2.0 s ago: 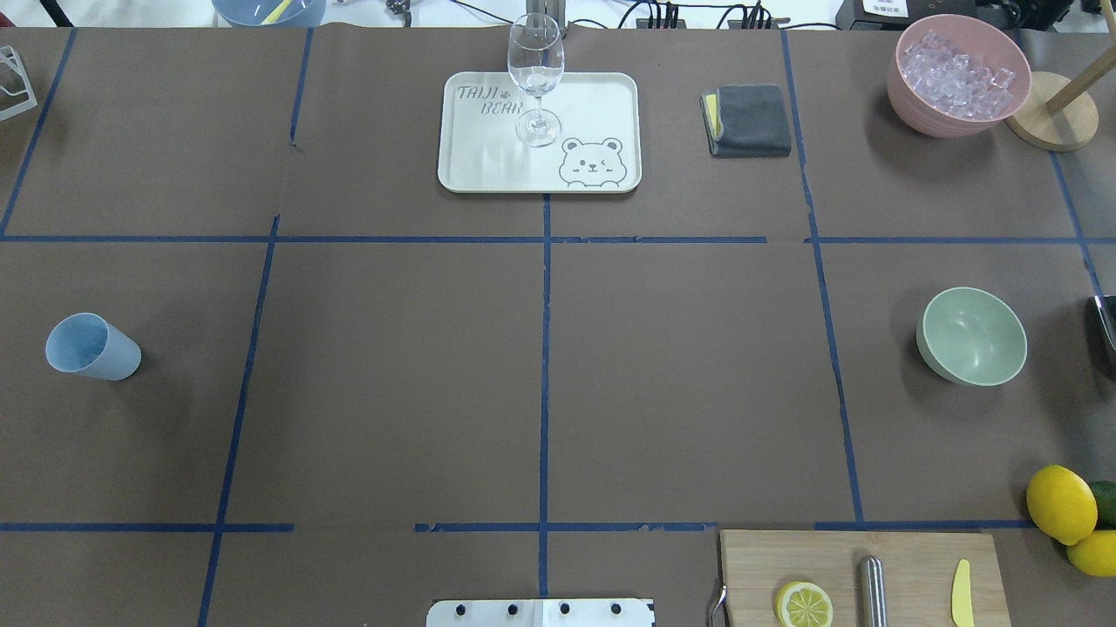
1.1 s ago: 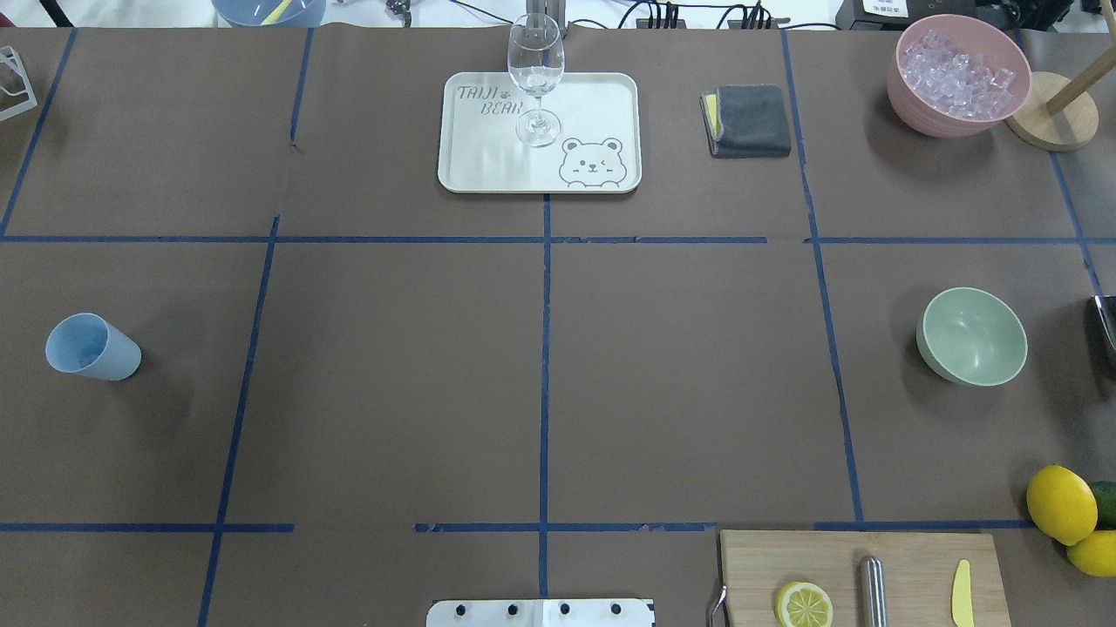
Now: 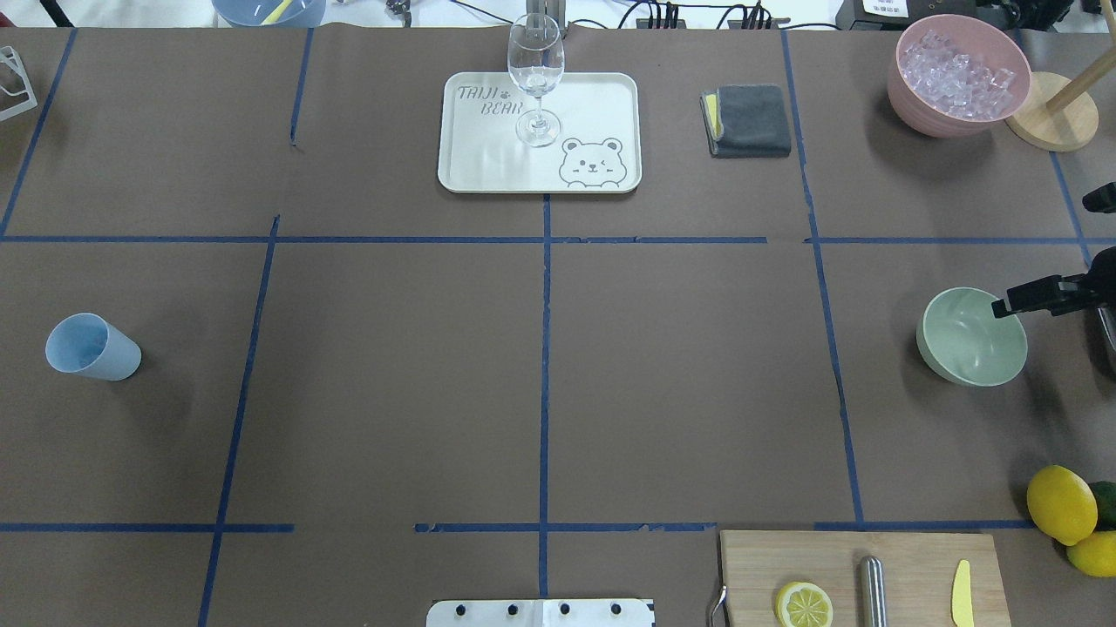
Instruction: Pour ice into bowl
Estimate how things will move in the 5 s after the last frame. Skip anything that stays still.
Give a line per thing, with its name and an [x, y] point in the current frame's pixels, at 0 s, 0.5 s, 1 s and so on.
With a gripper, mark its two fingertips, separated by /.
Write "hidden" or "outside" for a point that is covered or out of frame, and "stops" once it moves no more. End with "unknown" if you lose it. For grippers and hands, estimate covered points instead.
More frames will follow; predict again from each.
green bowl: [971, 336] [971, 336] [969, 335] [890, 298] [663, 313] [512, 323] [474, 323] [473, 332] stops
robot's left gripper: outside outside outside outside outside outside outside outside outside outside/[39, 262] outside/[58, 308]
robot's right gripper: [999, 310]/[1052, 308] [981, 328]/[1034, 325] [988, 329]/[1007, 328] [924, 296]/[927, 296] [689, 325]/[692, 326] [535, 345]/[538, 346] [521, 341]/[524, 342] [516, 345]/[524, 348] [535, 303]/[587, 328] [620, 287]/[681, 320] [640, 290]/[700, 323]

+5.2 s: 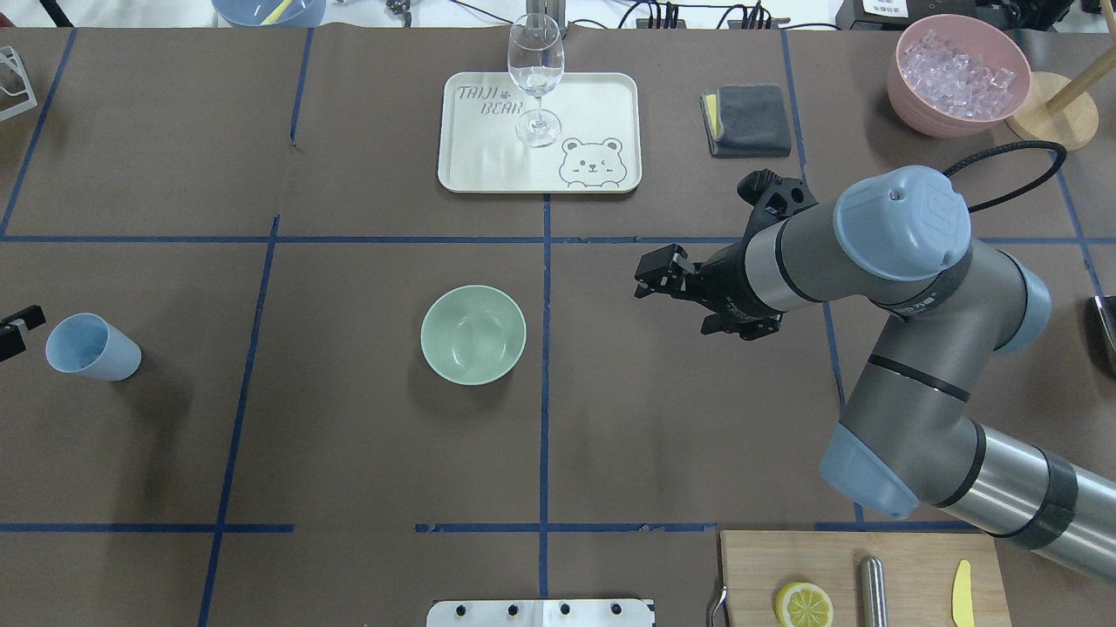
robot's left gripper: outside/[42, 310] outside/[41, 325] outside/[59, 355] [25, 372]/[92, 379] [40, 372]/[108, 378] [56, 372]/[123, 377] [47, 347]/[115, 349] [51, 336]/[120, 337] [58, 331]/[126, 332] [64, 329]/[132, 330] [68, 328]/[131, 329]
robot's right gripper: [641, 291]/[701, 324] [647, 293]/[707, 326] [657, 292]/[717, 325] [663, 290]/[723, 324] [672, 291]/[732, 326] [675, 292]/[735, 327] stops

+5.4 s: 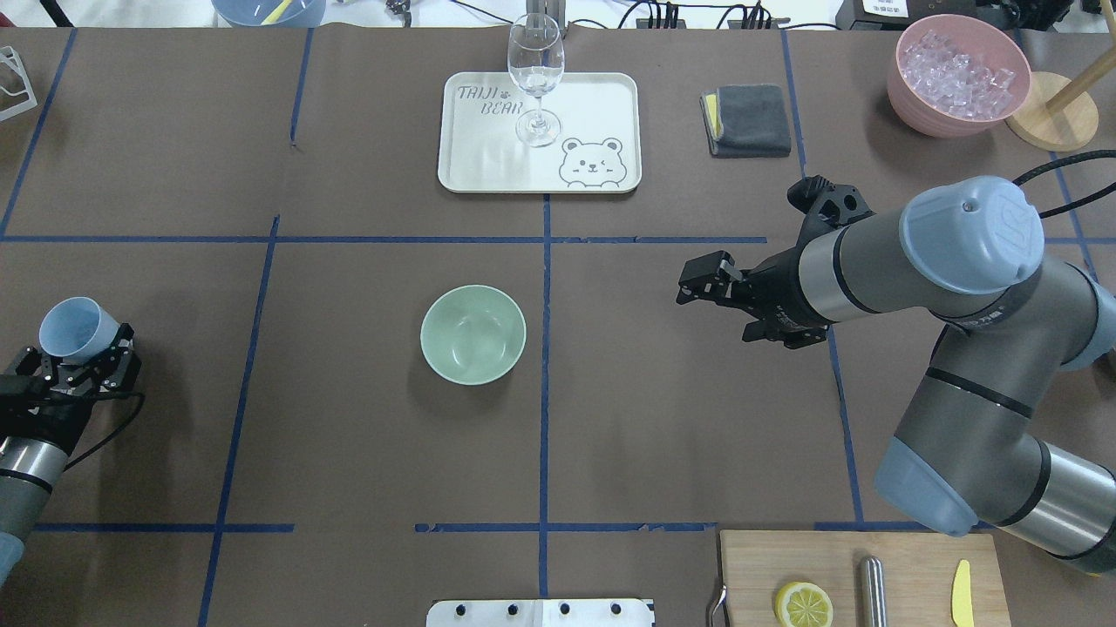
light blue cup: [84, 331] [193, 286] [279, 262] [363, 253] [390, 261] [404, 270] [417, 279] [410, 287] [413, 287] [400, 286] [388, 292]
small portion of ice cubes: hidden [211, 287] [282, 269] [360, 259] hidden hidden hidden [478, 340] stops
robot's left gripper: [78, 322]/[131, 324] [189, 270]/[240, 282] [288, 238]/[340, 258] [348, 218]/[397, 253] [389, 245]/[419, 285] [425, 240]/[430, 280] [431, 243]/[414, 275] [429, 253]/[402, 280] [433, 254]/[405, 281] [409, 245]/[404, 278] [384, 253]/[408, 288]
robot's right gripper: [682, 297]/[742, 331] [701, 298]/[760, 333] [735, 308]/[794, 343] [764, 306]/[823, 342] [773, 305]/[832, 342] [777, 307]/[836, 344] [784, 310]/[843, 348] [789, 311]/[848, 349] [792, 308]/[851, 346] [797, 302]/[856, 340] [801, 294]/[860, 333]

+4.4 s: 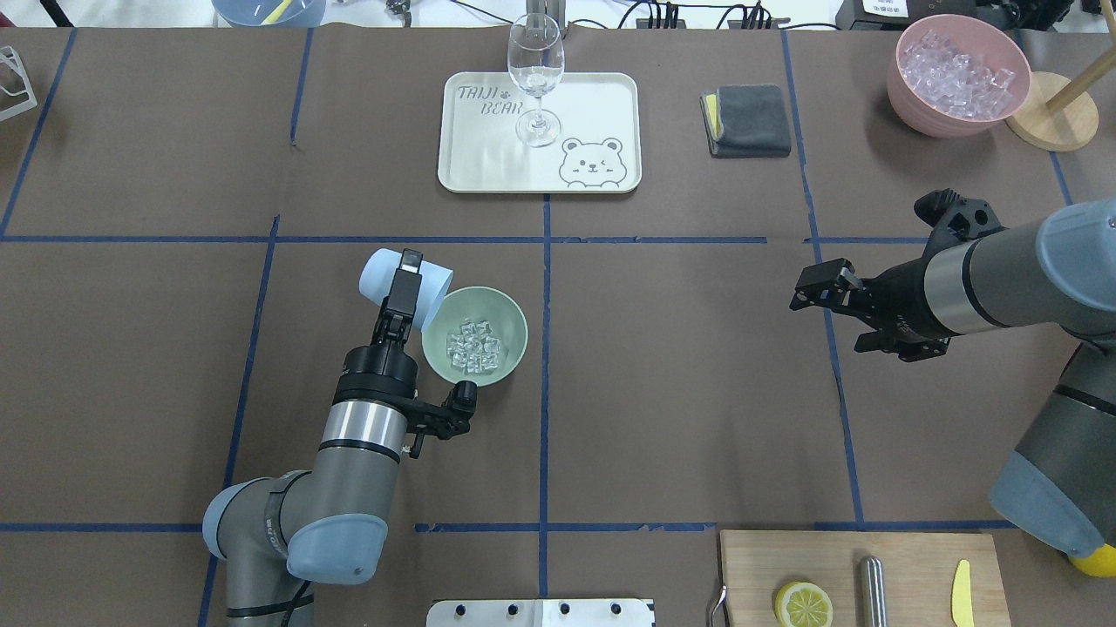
light blue cup: [405, 286] [390, 289] [383, 302] [339, 311] [192, 316] [104, 318] [79, 324] [80, 327] [82, 331] [87, 336] [92, 341]
robot's left gripper: [417, 247]/[405, 279] [388, 248]/[404, 283] [366, 273]/[411, 302] [301, 300]/[354, 312] [175, 309]/[230, 310] [91, 311]/[146, 307] [71, 315]/[125, 311] [71, 318]/[125, 314] [72, 323]/[126, 320] [73, 324]/[128, 323] [80, 336]/[149, 335]
robot's right gripper: [795, 304]/[854, 342] [800, 294]/[859, 333] [802, 293]/[860, 332] [804, 287]/[863, 326] [804, 283]/[862, 323] [798, 280]/[856, 320] stops

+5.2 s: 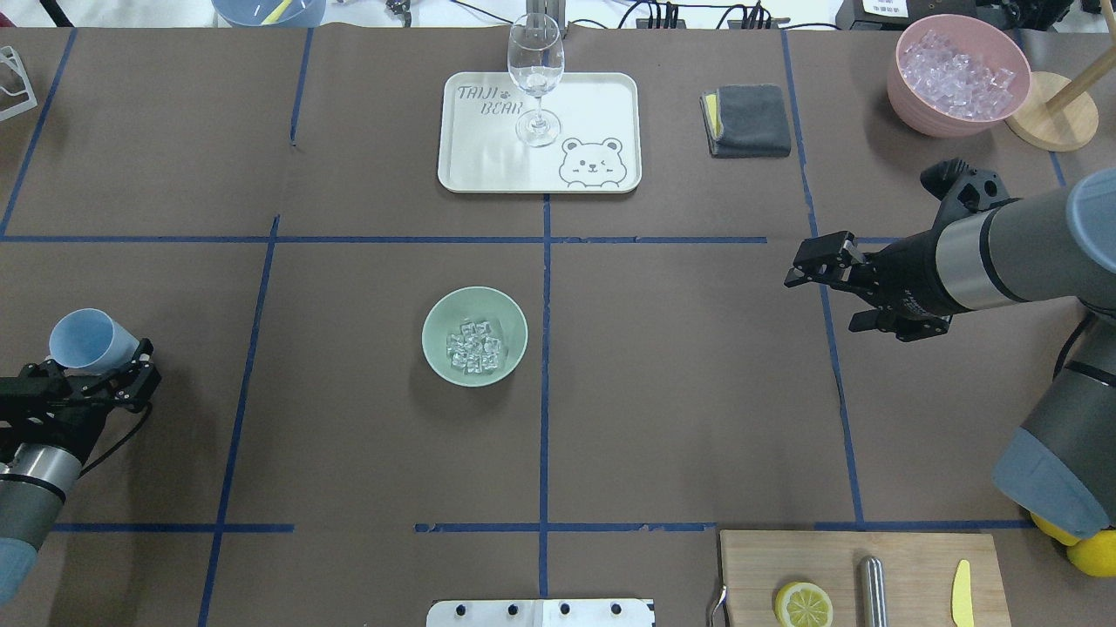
green bowl: [473, 334] [473, 334] [473, 334] [473, 334] [473, 334] [473, 334] [473, 334] [473, 334] [481, 331] [503, 322] [669, 327]
small portion of ice cubes: [474, 347] [474, 347] [474, 347] [474, 347] [474, 347] [474, 347] [474, 347] [474, 347] [479, 343] [493, 333] [656, 338]
robot's left gripper: [75, 341]/[145, 342] [63, 369]/[134, 381] [93, 393]/[157, 419] [61, 394]/[119, 434] outside/[26, 403] outside outside outside stops
robot's right gripper: [789, 281]/[848, 321] [789, 281]/[848, 322] [791, 276]/[850, 318] [769, 270]/[827, 312] [689, 297]/[751, 336] [584, 315]/[648, 352] [515, 313]/[575, 345] [493, 326]/[550, 354] [503, 346]/[520, 354] [550, 344]/[553, 345] [701, 348]/[704, 349]

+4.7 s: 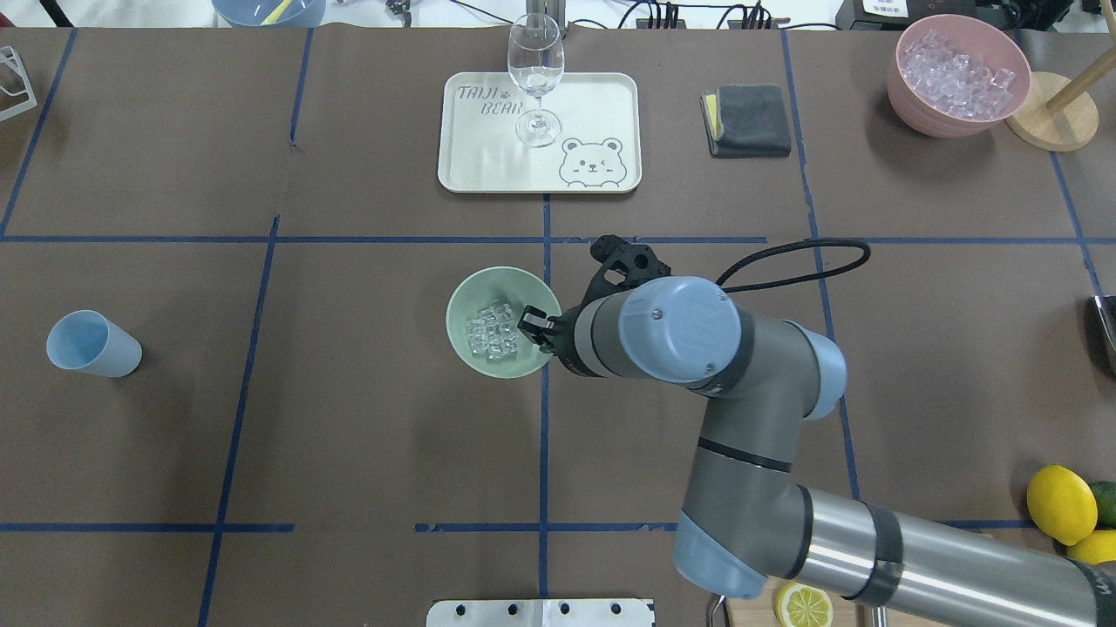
green bowl: [504, 322] [744, 329] [937, 329] [976, 312] [951, 312] [924, 323] stops
small portion of ice cubes: [493, 333] [729, 340] [919, 340] [959, 323] [936, 324] [910, 334] stops
robot's right gripper: [590, 343]/[592, 344] [764, 349]/[767, 350] [985, 341]/[987, 341] [1002, 319]/[1004, 319] [971, 325]/[973, 325] [952, 332]/[955, 333] [943, 333]/[956, 336] [977, 306]/[1023, 321] [1072, 273]/outside outside outside

